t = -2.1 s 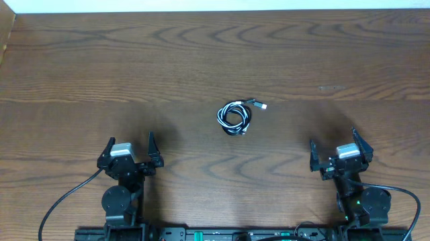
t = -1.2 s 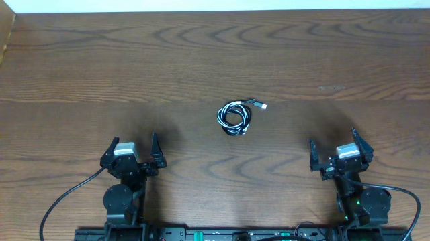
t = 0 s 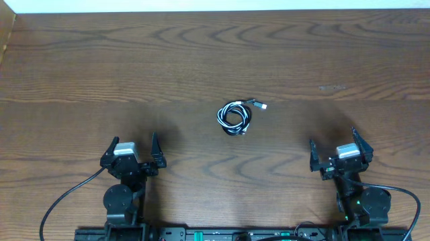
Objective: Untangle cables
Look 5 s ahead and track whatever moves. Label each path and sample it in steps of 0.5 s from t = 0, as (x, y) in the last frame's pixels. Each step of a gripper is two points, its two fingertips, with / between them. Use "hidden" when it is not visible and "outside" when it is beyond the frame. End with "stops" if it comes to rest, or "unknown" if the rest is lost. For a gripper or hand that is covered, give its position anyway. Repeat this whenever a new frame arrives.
robot's left gripper: (120, 133)/(157, 132) (121, 133)/(157, 132) (123, 134)/(159, 133) (117, 116)/(155, 114) (118, 82)/(157, 82) (176, 66)/(210, 75) (221, 84)/(245, 90) (218, 103)/(233, 97) (216, 116)/(228, 112) (222, 123)/(232, 119) (227, 115)/(229, 114)
robot's right gripper: (312, 140)/(349, 130) (313, 138)/(351, 128) (314, 135)/(354, 125) (316, 116)/(358, 100) (308, 90)/(346, 70) (298, 73)/(330, 56) (297, 69)/(325, 57) (308, 57)/(334, 57) (308, 59)/(333, 60) stops

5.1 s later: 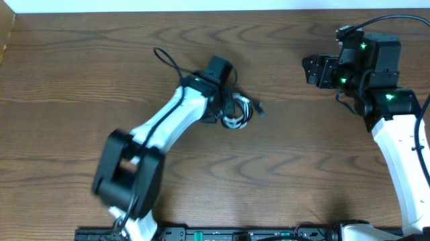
black cable: (240, 109) (239, 87) (234, 76) (231, 78) (233, 83) (249, 95) (270, 108) (271, 106) (271, 106) (270, 105) (264, 107)
white cable: (236, 111) (236, 88) (231, 78) (229, 80) (232, 84) (253, 95) (279, 107) (279, 107) (279, 107) (277, 106) (270, 106)
robot's left gripper: (230, 104)/(231, 103) (232, 77)/(234, 77) (220, 72)/(222, 71) (220, 72)/(222, 72) (224, 73)/(226, 73) (205, 57)/(206, 56) (207, 70)/(208, 69) (260, 78)/(271, 80) (291, 109)/(301, 118) (287, 106)/(293, 111) (281, 109)/(282, 110)
robot's right gripper: (303, 60)/(327, 61) (279, 62)/(298, 60) (239, 78)/(255, 75) (234, 83)/(252, 84) (248, 94)/(266, 97) (286, 92)/(306, 97) (278, 97)/(295, 97) (312, 88)/(327, 96) (316, 92)/(332, 100) (313, 92)/(329, 100) (301, 89)/(313, 94)

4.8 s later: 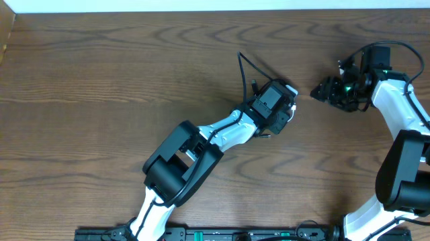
black cable: (269, 105) (258, 110) (251, 102) (250, 98) (248, 95) (251, 84) (250, 91) (249, 102) (246, 99) (240, 97) (239, 94)
white cable: (275, 106) (261, 107) (253, 98) (250, 95) (248, 93) (254, 90) (250, 93) (244, 99) (241, 95) (236, 92) (234, 89)
robot's left gripper: (286, 111)/(287, 112) (270, 91)/(271, 92) (258, 82)/(259, 82) (257, 79)/(258, 79) (255, 77)/(256, 77) (225, 82)/(227, 81) (235, 83)/(237, 83) (247, 85)/(248, 85) (247, 71)/(247, 71) (245, 61)/(246, 60) (239, 56)/(239, 55)
robot's right gripper: (312, 94)/(327, 100) (280, 83)/(290, 85) (270, 70)/(279, 79) (254, 65)/(260, 73) (253, 73)/(253, 73) (287, 57)/(287, 57) (309, 78)/(313, 81) (288, 69)/(302, 71) (250, 69)/(260, 73) (255, 73)/(269, 78) (248, 69)/(260, 72)

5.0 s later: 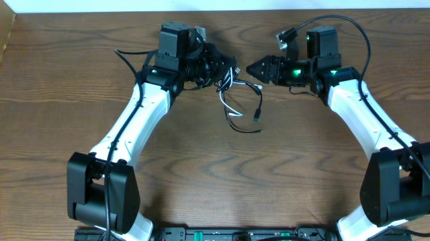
black cable: (239, 94) (239, 94) (239, 94) (239, 94) (239, 76) (233, 84) (238, 82) (244, 84) (252, 87) (259, 88) (264, 87)
white cable: (234, 89) (234, 88) (234, 88) (232, 89) (234, 70) (227, 80) (232, 81) (240, 80) (249, 78) (255, 80) (261, 81)
robot's left gripper: (239, 56)/(239, 55) (242, 58)/(243, 57) (242, 58)/(243, 57) (242, 58)/(243, 57) (247, 34)/(247, 33) (238, 44)/(238, 43) (237, 48)/(237, 47) (241, 52)/(241, 50) (225, 77)/(237, 76) (256, 89)/(268, 95) (250, 75)/(263, 78)
robot's right gripper: (248, 69)/(260, 72) (242, 69)/(257, 71) (243, 65)/(257, 67) (233, 75)/(247, 77) (228, 79)/(242, 81) (225, 72)/(240, 67) (230, 67)/(241, 65) (236, 63)/(236, 63) (261, 65)/(261, 65) (262, 69)/(262, 69) (261, 68)/(261, 68)

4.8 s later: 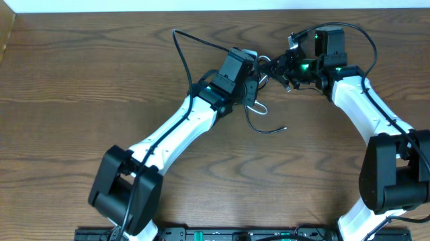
black cable: (263, 88) (265, 85) (267, 82) (275, 81) (285, 86) (289, 89) (289, 90) (279, 96) (273, 99) (274, 100) (276, 101)
white cable: (259, 82) (264, 80) (269, 77) (276, 76) (285, 83) (289, 88) (289, 88) (280, 93) (274, 96) (275, 98) (278, 99)
robot's left gripper: (250, 78)/(263, 82) (249, 85)/(261, 86) (253, 83)/(262, 83) (260, 76)/(261, 76) (253, 87)/(254, 87) (271, 86)/(272, 86) (238, 88)/(240, 87) (243, 86)/(244, 86) (260, 91)/(261, 90) (257, 93)/(264, 91) (264, 103)/(270, 100)
robot's right gripper: (261, 68)/(261, 68) (260, 68)/(260, 68) (261, 69)/(261, 69) (269, 65)/(269, 65) (305, 83)/(312, 89) (295, 79)/(314, 83) (275, 96)/(283, 93) (273, 94)/(273, 94) (265, 86)/(265, 86) (265, 91)/(265, 91) (268, 90)/(268, 90)

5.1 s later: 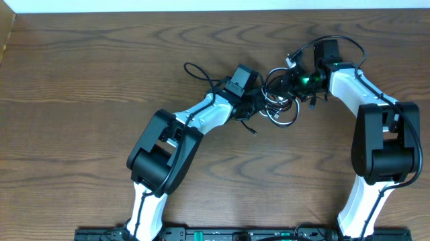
black cable: (277, 101) (280, 101) (283, 101) (287, 100) (287, 99) (288, 99) (288, 99) (288, 99) (282, 117) (264, 111) (258, 106)
white cable: (278, 100) (281, 100) (283, 100) (283, 100) (285, 99) (287, 99) (287, 99) (287, 99) (284, 117) (265, 107) (258, 101)
robot's left gripper: (265, 103)/(272, 99) (270, 100)/(275, 97) (272, 86)/(273, 86) (243, 59)/(244, 59) (249, 64)/(252, 64) (270, 90)/(286, 92) (277, 83)/(293, 88) (280, 88)/(293, 92) (279, 101)/(280, 101) (270, 87)/(271, 88) (259, 80)/(260, 80)
robot's right gripper: (268, 90)/(268, 90) (268, 91)/(268, 91) (282, 99)/(282, 99) (288, 99)/(294, 101) (293, 78)/(306, 82) (327, 77)/(340, 86) (325, 80)/(339, 89) (325, 81)/(338, 90) (322, 82)/(335, 90) (283, 77)/(293, 79) (264, 83)/(274, 83)

